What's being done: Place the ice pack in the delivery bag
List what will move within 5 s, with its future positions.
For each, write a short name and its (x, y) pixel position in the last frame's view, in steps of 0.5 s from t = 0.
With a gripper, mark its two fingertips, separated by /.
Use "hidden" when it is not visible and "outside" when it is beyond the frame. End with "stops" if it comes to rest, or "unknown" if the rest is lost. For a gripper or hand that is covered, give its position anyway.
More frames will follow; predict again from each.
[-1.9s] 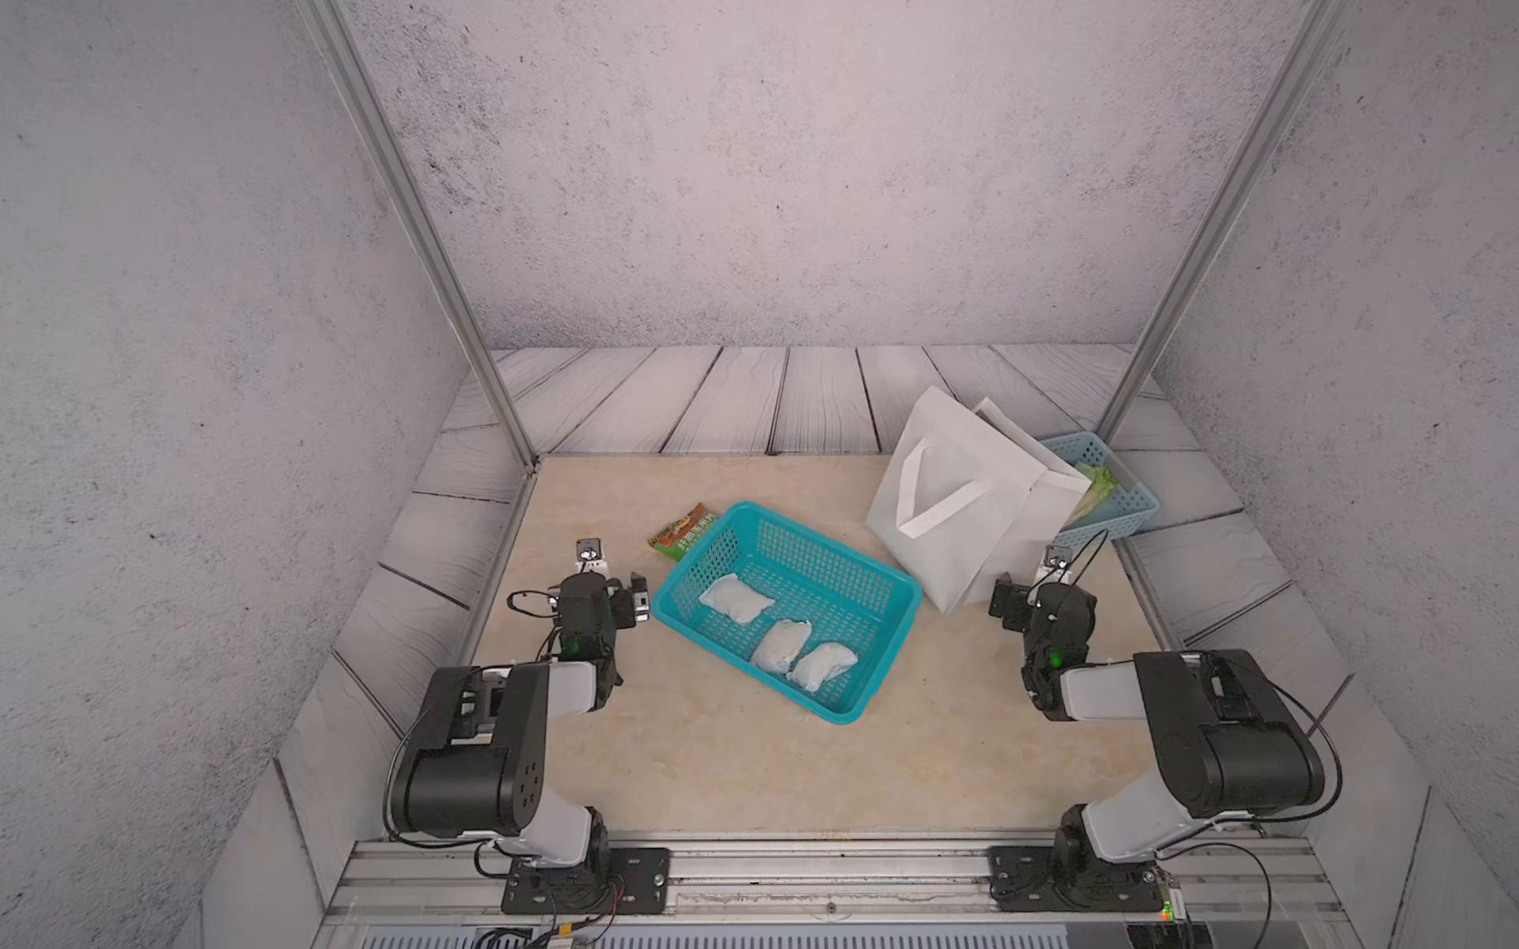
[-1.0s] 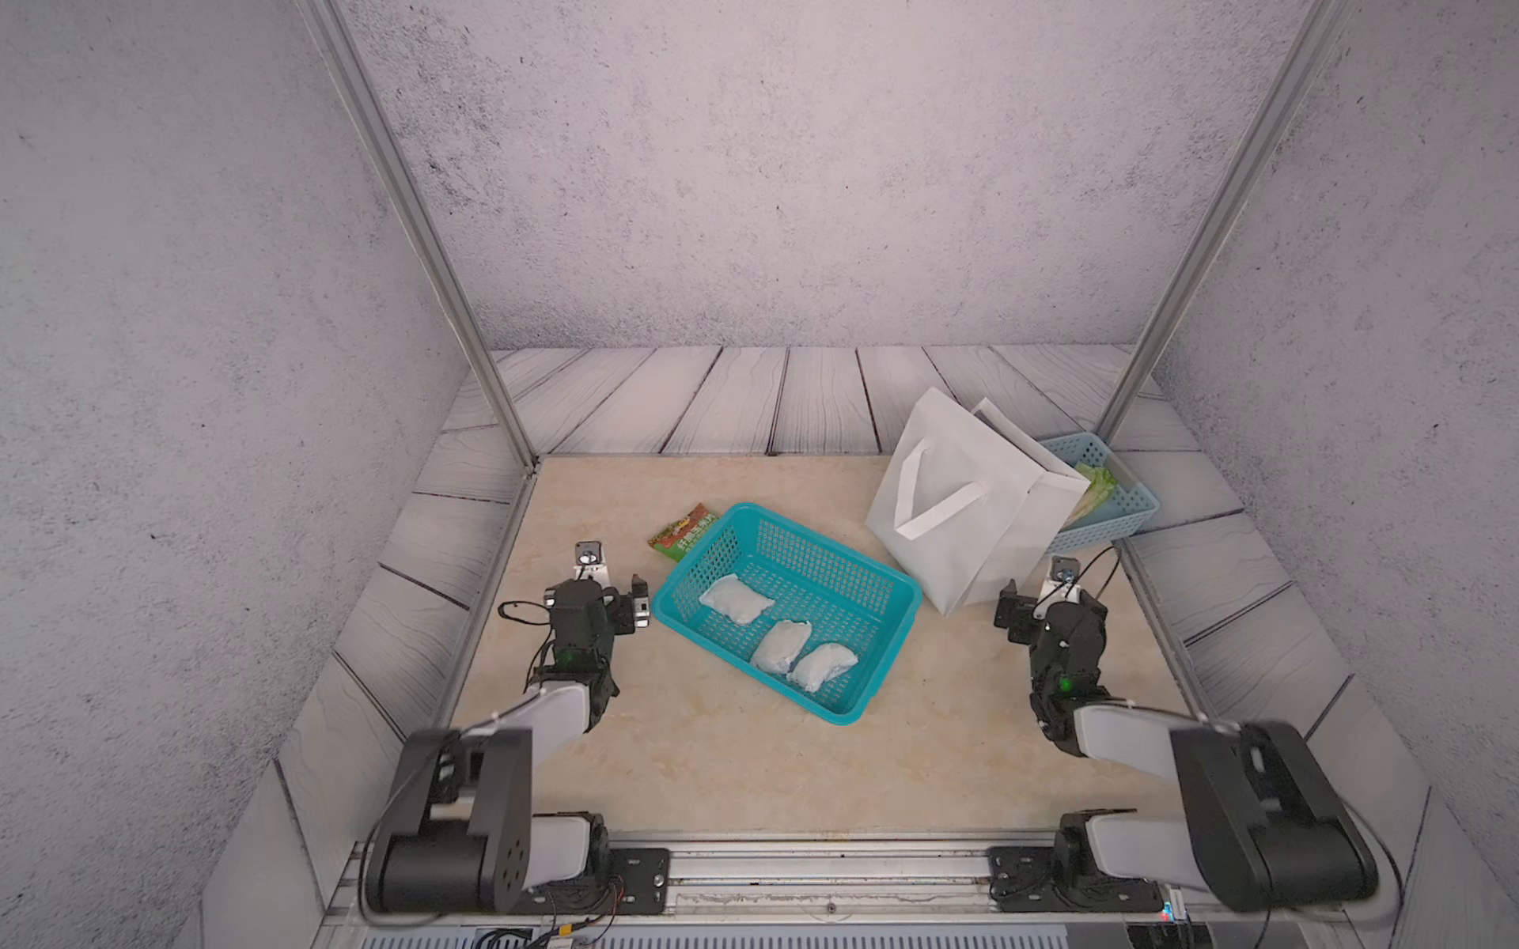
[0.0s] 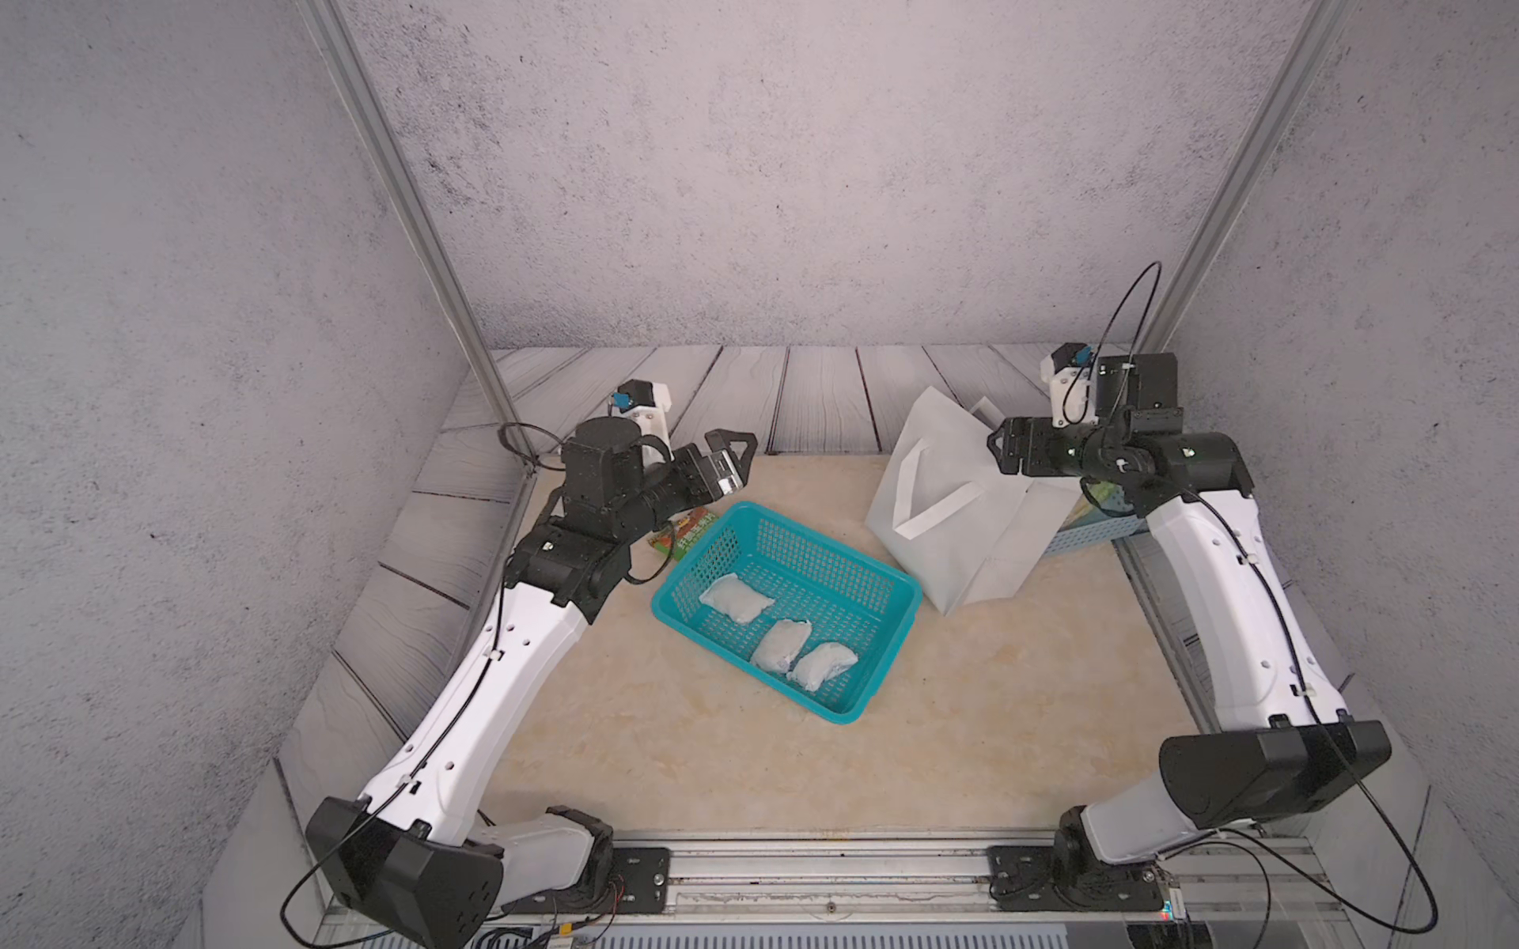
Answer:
white insulated delivery bag: (976, 501) (987, 543) (999, 586) (990, 603) (980, 603) (985, 603) (869, 524) (690, 586) (594, 646) (629, 690) (700, 636)
teal plastic basket: (786, 612) (786, 612) (786, 612) (786, 612) (786, 612) (786, 612) (786, 612) (786, 612) (790, 611) (840, 600) (914, 593)
white ice pack: (736, 598) (736, 598) (736, 598) (736, 598) hidden hidden (736, 598) (736, 598) (741, 596) (793, 574) (880, 560)
white ice pack: (781, 645) (781, 645) (781, 645) (781, 645) (781, 645) (781, 645) (781, 645) (781, 645) (783, 644) (816, 631) (878, 615)
white ice pack: (821, 667) (821, 667) (821, 667) (821, 667) (821, 667) (821, 667) (821, 667) (821, 667) (823, 667) (845, 662) (888, 652)
white adhesive backing strip: hidden hidden hidden hidden hidden hidden (745, 508) (596, 588) (514, 647) (565, 671) (669, 626)
robot's left gripper: (700, 459)/(752, 439) (727, 508)/(775, 484) (774, 549)/(817, 511) (789, 599)/(833, 558) (852, 609)/(900, 574) (906, 613)/(909, 611) (773, 507)/(773, 507) (547, 579)/(549, 579) (528, 621)/(530, 621) (578, 651)/(579, 651) (668, 609)/(669, 609)
robot's right gripper: (991, 440)/(1048, 441) (991, 471)/(1007, 470) (968, 557)/(970, 557) (926, 658)/(929, 655) (910, 660)/(914, 656) (906, 669)/(921, 651) (1072, 512)/(1130, 443) (882, 585)/(935, 567) (839, 573)/(869, 550) (915, 588)/(925, 581) (969, 553)/(1021, 543)

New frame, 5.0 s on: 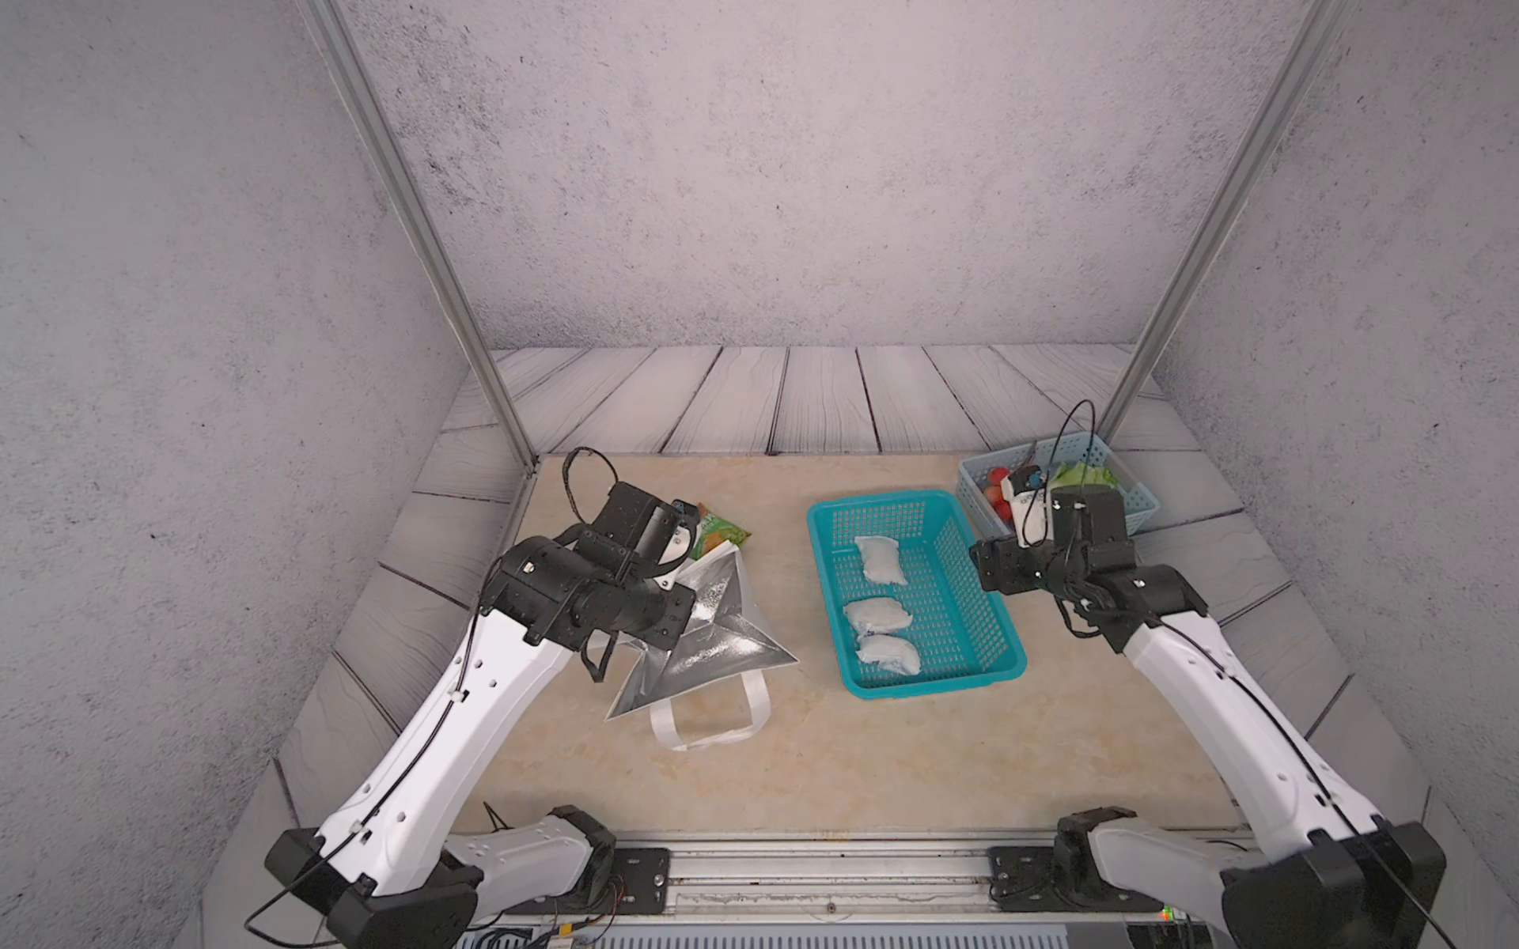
white insulated delivery bag: (700, 636) (702, 636) (703, 636) (716, 628) (719, 626) (715, 624) (726, 607) (735, 597) stops
white ice pack: (881, 560) (881, 560) (881, 560) (884, 562) (883, 562) (909, 538) (876, 518) (764, 569) hidden hidden hidden
white adhesive backing strip: (669, 626) (671, 614) (670, 610) (679, 598) (679, 595) (677, 592) (693, 574) (697, 568) (685, 593) stops
robot's left gripper: (668, 609)/(669, 609) (674, 601)/(675, 601) (666, 605)/(667, 605) (677, 596)/(678, 597) (676, 601)/(678, 601) (678, 597)/(679, 598) (700, 585)/(700, 585) (699, 566)/(700, 566) (683, 585)/(684, 585) stops
robot's right gripper: (969, 553)/(1021, 543) (871, 560)/(916, 566) (865, 545)/(897, 550) (874, 556)/(906, 560) (865, 575)/(893, 576) (897, 564)/(922, 563) (889, 550)/(912, 545) (750, 610)/(772, 596) (726, 600)/(770, 578) (901, 587)/(953, 584) (858, 633)/(903, 613)

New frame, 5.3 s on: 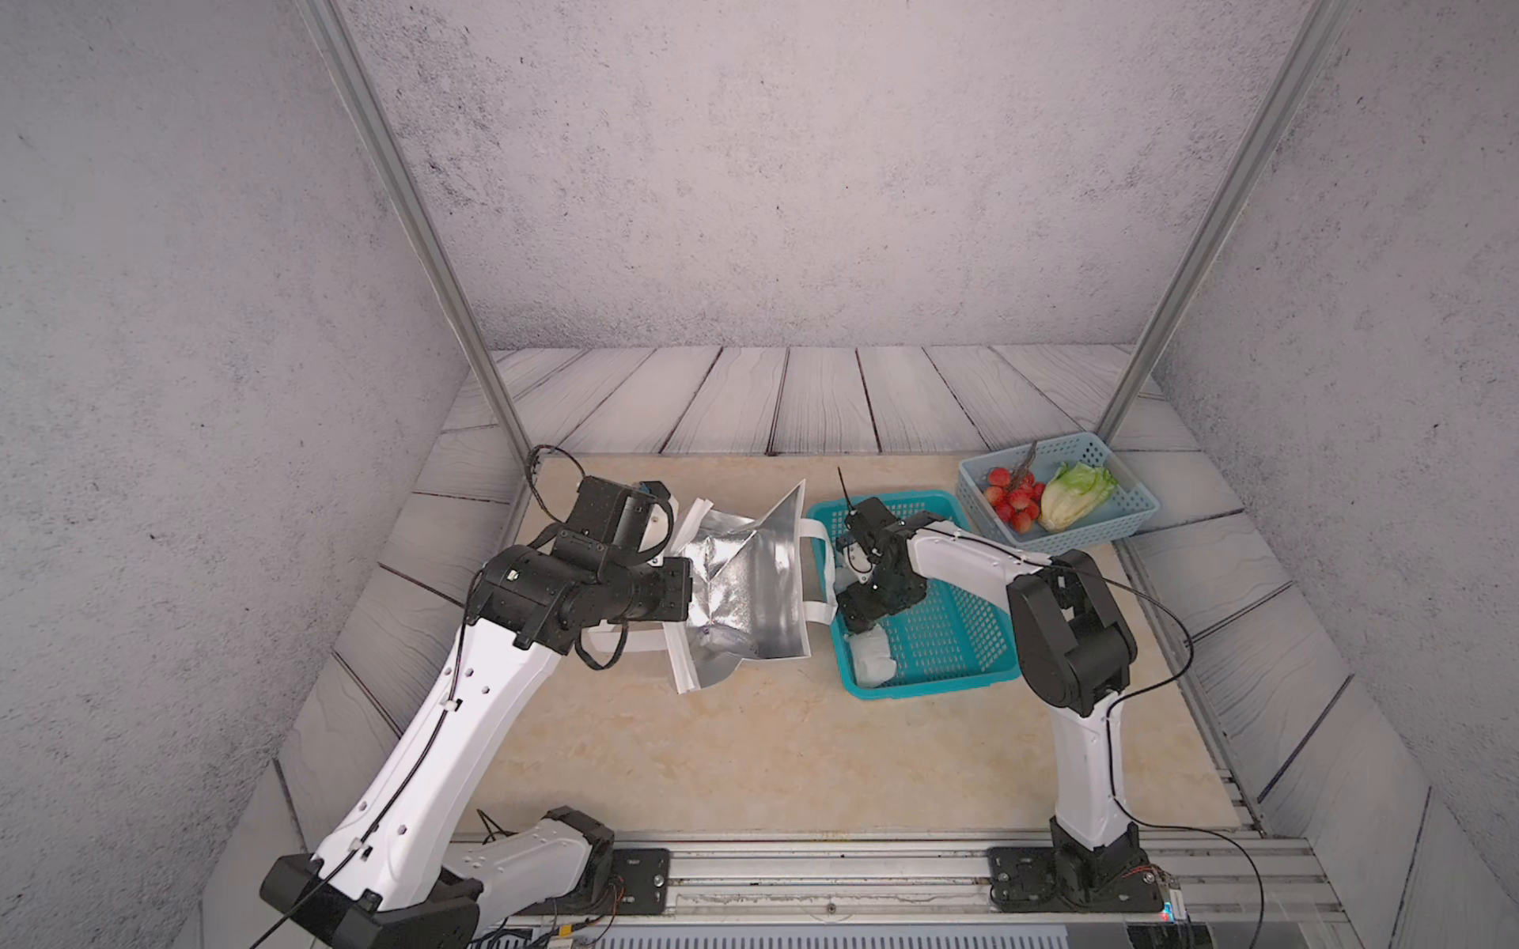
white ice pack: (859, 591) (866, 582) (873, 574) (874, 543) (760, 587) (743, 612) (743, 612) (743, 612) (743, 612) (743, 618) (760, 624)
white ice pack: (871, 655) (871, 655) (871, 655) (871, 655) (871, 655) (871, 655) (871, 656) (882, 629) (824, 553) (755, 608) (765, 636)
white adhesive backing strip: (681, 595) (678, 596) (674, 598) (676, 595) (684, 586) (684, 586) (684, 586) (684, 587) (685, 587) (688, 584) (691, 565)
robot's right gripper: (850, 626)/(891, 605) (836, 576)/(878, 555) (843, 591)/(866, 580) (863, 494)/(891, 481) (728, 612)/(762, 588) (888, 580)/(939, 562) (863, 674)/(908, 668) (862, 659)/(890, 653) (817, 559)/(844, 539) (765, 571)/(808, 545) (771, 535)/(813, 525)

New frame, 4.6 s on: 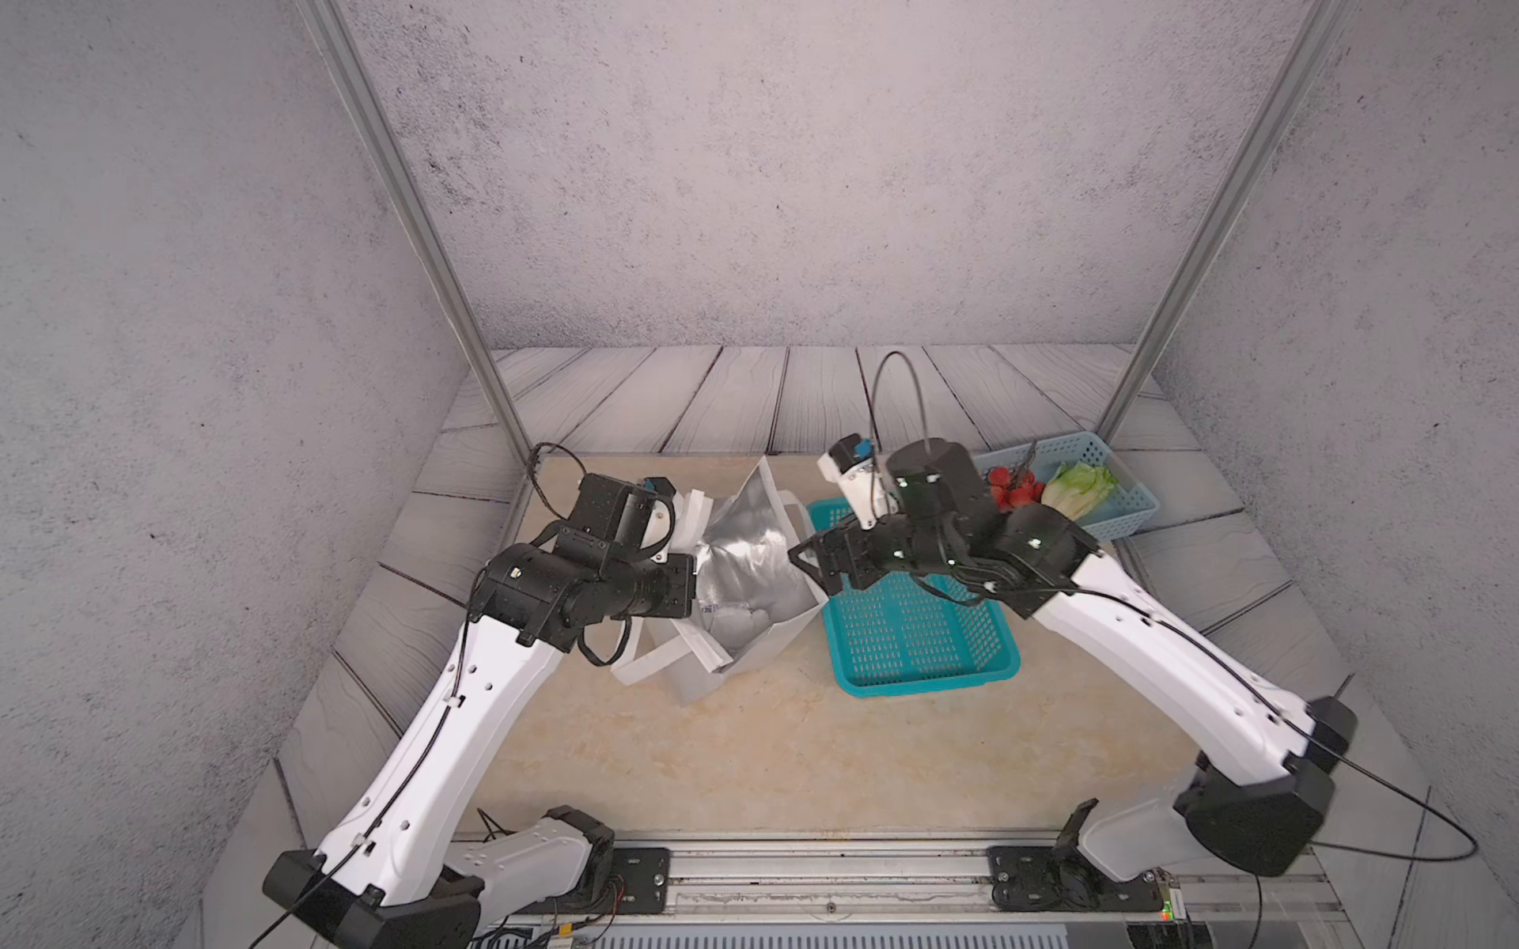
white insulated delivery bag: (741, 581) (752, 585) (764, 588) (778, 618) (783, 631) (783, 633) (781, 631) (782, 633) (785, 635) (790, 639) (795, 644)
teal plastic basket: (911, 591) (920, 592) (928, 593) (940, 593) stops
white ice pack: (726, 629) (745, 632) (764, 636) (760, 646) (757, 645) (757, 648) stops
white ice pack: (743, 619) (764, 625) (786, 631) (790, 639) stops
white ice pack: (743, 626) (770, 638) (797, 650) (795, 666) stops
white adhesive backing strip: (688, 584) (692, 560) (695, 536) (725, 554) (736, 562) stops
robot's left gripper: (690, 584)/(691, 584) (693, 585)/(694, 585) (703, 534)/(704, 535) (735, 576)/(736, 577) (753, 576)/(753, 577) stops
robot's right gripper: (793, 552)/(843, 525) (769, 541)/(795, 535) (809, 622)/(819, 624) (887, 597)/(937, 564) (805, 523)/(828, 489) (825, 537)/(837, 497) (792, 522)/(800, 496) (794, 517)/(799, 502) (799, 514)/(805, 496) (796, 512)/(797, 511) (794, 542)/(794, 541)

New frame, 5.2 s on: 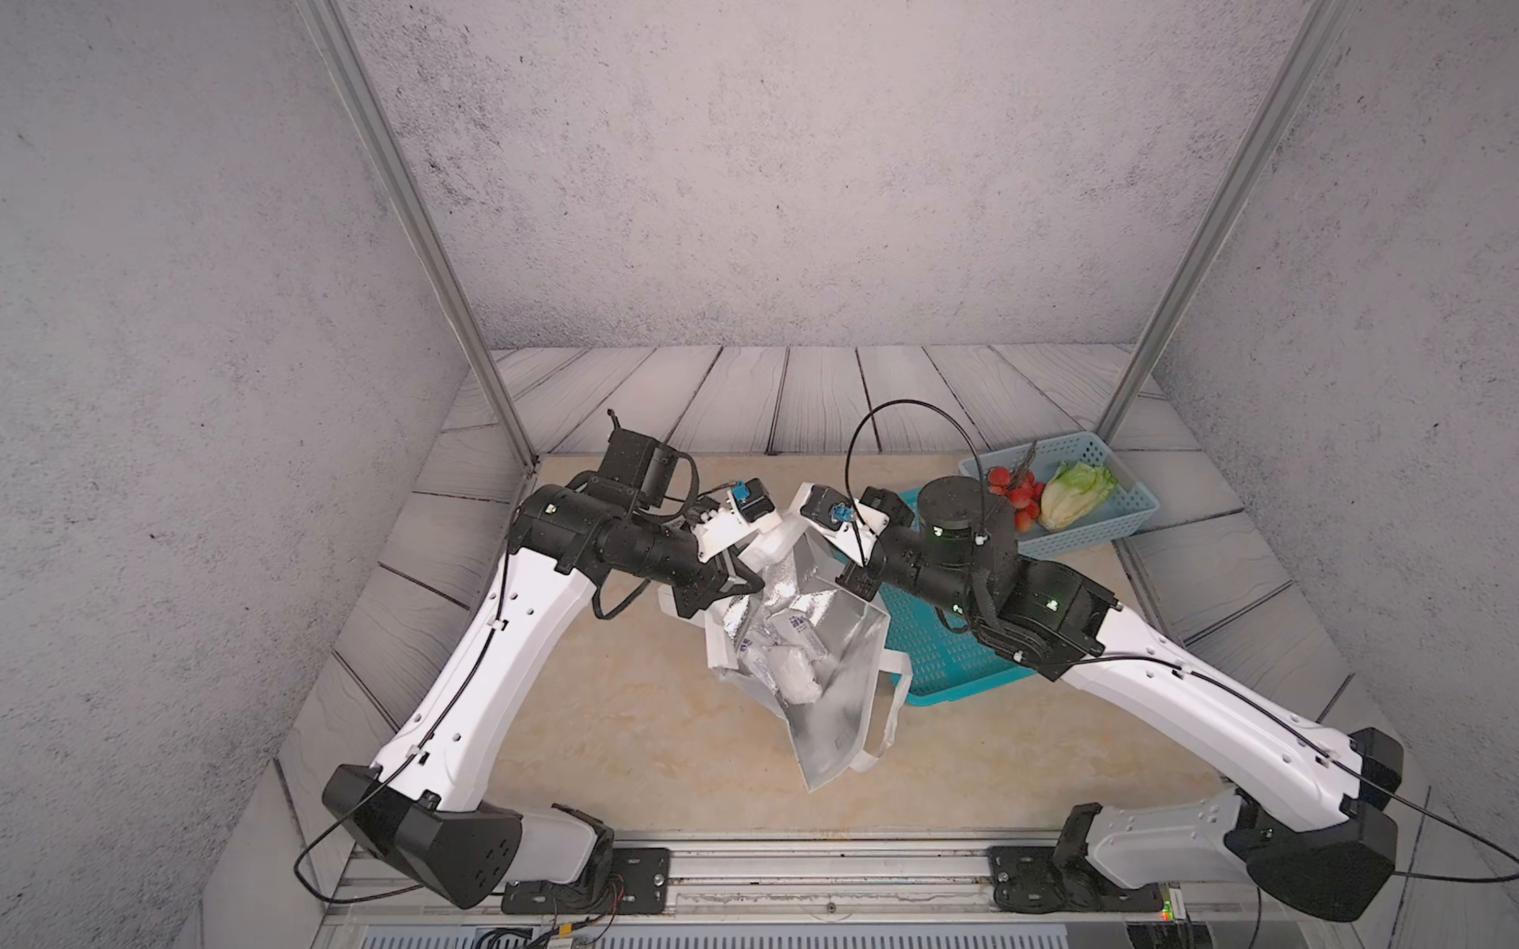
white insulated delivery bag: (797, 645) (805, 655) (805, 655) (805, 655) (805, 655) (789, 645) (753, 621) stops
white adhesive backing strip: (745, 569) (750, 579) (750, 579) (750, 579) (750, 579) (730, 574) (683, 561) stops
robot's left gripper: (760, 584)/(761, 585) (771, 589)/(771, 589) (771, 589)/(771, 590) (771, 590)/(771, 591) (771, 590)/(771, 591) (767, 574)/(777, 601) (707, 515)/(741, 558) (654, 488)/(699, 500) (687, 489)/(710, 494) (699, 496)/(701, 497) (711, 510)/(712, 511)
robot's right gripper: (806, 515)/(806, 514) (785, 549)/(785, 548) (816, 525)/(833, 497) (808, 536)/(815, 523) (806, 530)/(808, 525) (806, 525)/(806, 524) (797, 533)/(806, 517) (763, 545)/(785, 496) (744, 524)/(760, 475) (729, 512)/(742, 469) (731, 506)/(737, 481)

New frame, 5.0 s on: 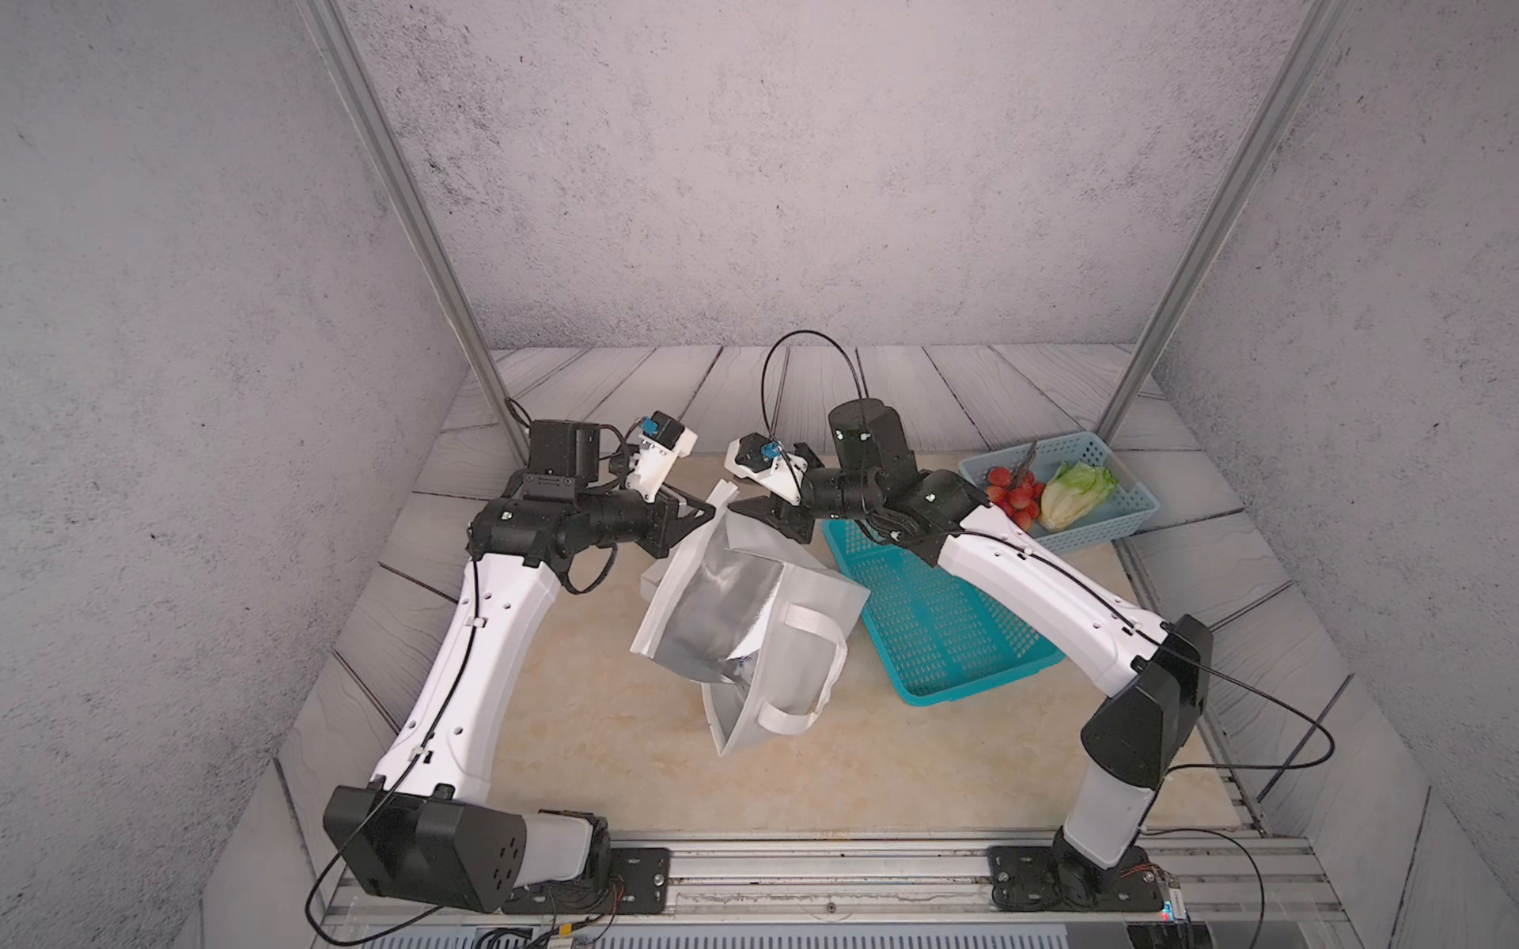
white adhesive backing strip: (676, 567) (676, 567) (676, 567) (676, 567) (675, 587) (657, 688) (797, 660) (1036, 582) hidden (1094, 681) (1094, 681)
robot's left gripper: (712, 510)/(713, 511) (713, 511)/(715, 512) (714, 511)/(715, 512) (714, 512)/(715, 512) (682, 494)/(718, 510) (588, 471)/(646, 458) (579, 478)/(634, 457) (598, 473)/(651, 457) (625, 497)/(679, 488) (642, 503)/(707, 522) (669, 557)/(713, 581)
robot's right gripper: (731, 506)/(737, 481) (731, 502)/(733, 493) (731, 505)/(733, 498) (727, 506)/(729, 500) (728, 520)/(729, 519) (664, 743)/(664, 742) (733, 625)/(733, 623) (1145, 595)/(1146, 596) (1110, 613)/(1171, 660) (880, 591)/(910, 530) (796, 622)/(789, 567)

